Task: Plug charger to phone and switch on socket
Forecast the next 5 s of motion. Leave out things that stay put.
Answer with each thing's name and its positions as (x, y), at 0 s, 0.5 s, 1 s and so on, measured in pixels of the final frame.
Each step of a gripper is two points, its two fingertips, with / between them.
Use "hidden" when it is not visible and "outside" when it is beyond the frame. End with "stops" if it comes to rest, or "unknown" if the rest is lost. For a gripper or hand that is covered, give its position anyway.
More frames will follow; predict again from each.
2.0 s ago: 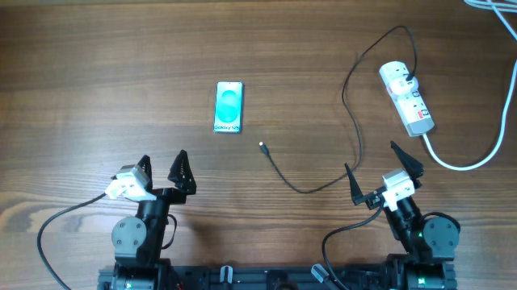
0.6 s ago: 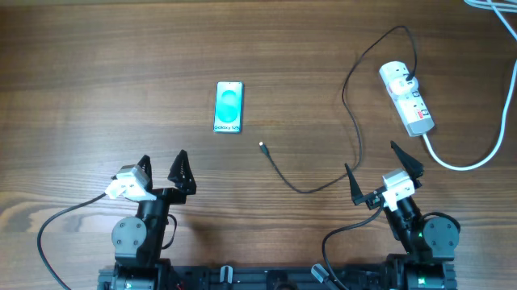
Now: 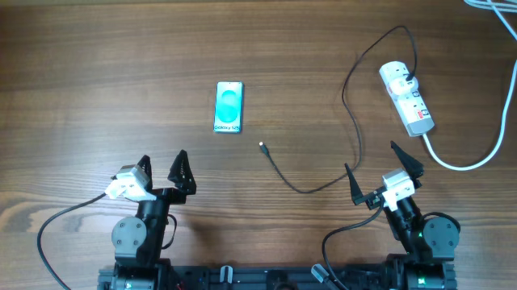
robot's left gripper: (148, 156)/(183, 151) (148, 156)/(183, 151) (138, 137)/(177, 127) (185, 158)/(216, 142) (186, 118)/(186, 118) (215, 106)/(225, 103) (211, 113)/(246, 110) (217, 109)/(245, 107) (215, 107)/(246, 105) (215, 98)/(250, 95) (212, 111)/(243, 108)

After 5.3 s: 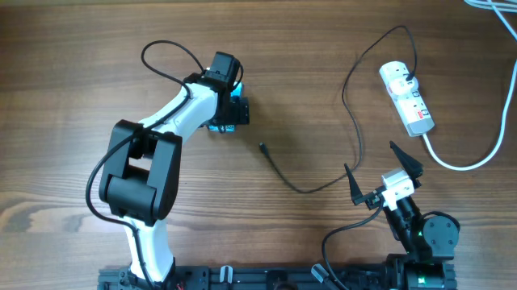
blue-screen Galaxy phone: (225, 106) (229, 126) (230, 131) (231, 128) (231, 124) (252, 126) (262, 130) (266, 131) stops
robot's left gripper: (207, 119)/(242, 117) (218, 132)/(243, 132) (218, 130)/(253, 130) (223, 133)/(247, 133) (218, 129)/(239, 120) (250, 137)/(275, 130) (249, 130)/(280, 123) (248, 136)/(277, 130) (250, 133)/(278, 127) (247, 142)/(277, 138) (247, 133)/(282, 128)
robot's right gripper: (347, 164)/(388, 143) (347, 164)/(388, 143) (347, 164)/(389, 143) (347, 164)/(389, 143) (346, 163)/(388, 141) (329, 178)/(364, 145) (329, 162)/(361, 129) (318, 158)/(333, 148) (317, 162)/(331, 156) (318, 162)/(334, 163) (305, 141)/(335, 140)

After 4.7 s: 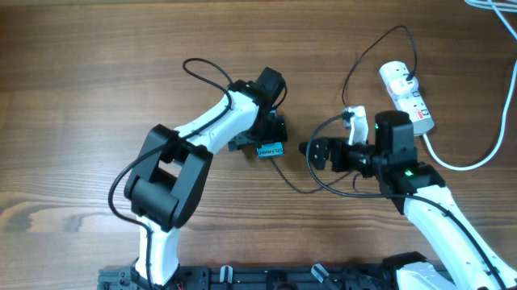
blue-screen Galaxy phone: (267, 131) (266, 131) (266, 131) (266, 131) (258, 134) (256, 135) (258, 135) (262, 140) (268, 144) (265, 137) (260, 111)
robot's left gripper: (242, 146)/(277, 140) (247, 133)/(281, 128) (252, 132)/(278, 123) (255, 133)/(287, 127) (238, 140)/(272, 135) (242, 131)/(270, 125) (248, 141)/(275, 138) (258, 152)/(282, 149) (259, 154)/(285, 150) (258, 154)/(292, 147) (248, 93)/(269, 83)
robot's right gripper: (302, 146)/(327, 145) (307, 141)/(337, 139) (295, 155)/(321, 152) (291, 150)/(311, 147) (291, 150)/(311, 146) (291, 156)/(313, 155) (293, 154)/(315, 156) (277, 152)/(298, 157) (272, 159)/(280, 162) (274, 159)/(275, 159) (260, 126)/(260, 126)

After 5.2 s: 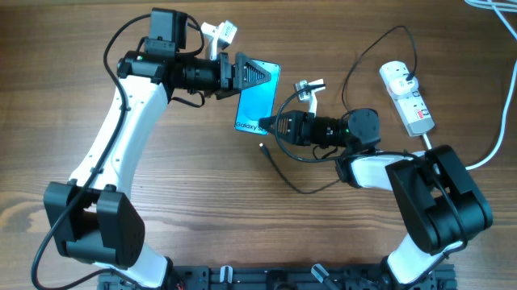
blue-screen Galaxy phone: (258, 97) (257, 96) (259, 100) (224, 110) (225, 135) (227, 133) (217, 101) (216, 93) (216, 93) (216, 93) (219, 82)
black charger cable plug: (264, 148) (264, 148) (264, 148) (264, 148) (264, 148) (264, 148) hidden hidden hidden hidden (272, 136)
robot's left gripper: (255, 84)/(270, 78) (261, 99)/(268, 97) (265, 103)/(265, 103) (228, 106)/(229, 106) (228, 138)/(229, 137) (228, 139)/(229, 139) (222, 96)/(222, 95) (223, 94)/(224, 93) (223, 94)/(224, 93) (223, 94)/(224, 93) (227, 82)/(227, 82)
robot's right gripper: (260, 124)/(260, 124) (259, 125)/(259, 125) (261, 130)/(261, 130) (260, 135)/(259, 141) (264, 137)/(284, 138) (267, 138)/(284, 138) (262, 154)/(288, 137) (264, 159)/(272, 152) (279, 150)/(283, 147) stops

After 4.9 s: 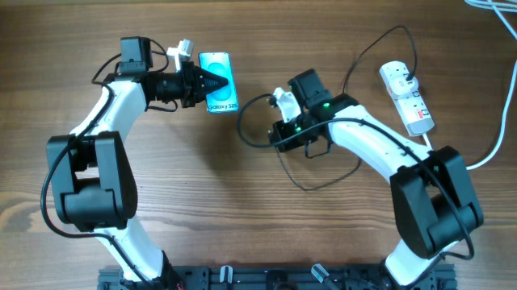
blue-screen Galaxy phone: (219, 82) (219, 81) (219, 81) (219, 81) (216, 79) (208, 72) (200, 65) (193, 60) (187, 56) (183, 53) (191, 52)
black charger cable plug: (272, 136) hidden hidden hidden hidden hidden (237, 143) (232, 139) (224, 132) (218, 125) (217, 114)
robot's left gripper: (227, 83)/(227, 82) (227, 82)/(227, 81) (227, 82)/(227, 81) (227, 82)/(227, 81) (227, 82)/(227, 81) (221, 70)/(222, 69) (218, 66)/(219, 66) (206, 62)/(206, 61) (195, 56)/(195, 56) (190, 50)/(190, 50) (208, 52)/(209, 51)
robot's right gripper: (273, 143)/(273, 143) (301, 148)/(302, 148) (299, 145)/(306, 143) (300, 146)/(301, 146) (300, 147)/(301, 146) (264, 159)/(264, 158) (241, 152)/(241, 152) (235, 142)/(235, 142) (226, 144)/(226, 144) (218, 129)/(218, 129) (217, 125)/(217, 125)

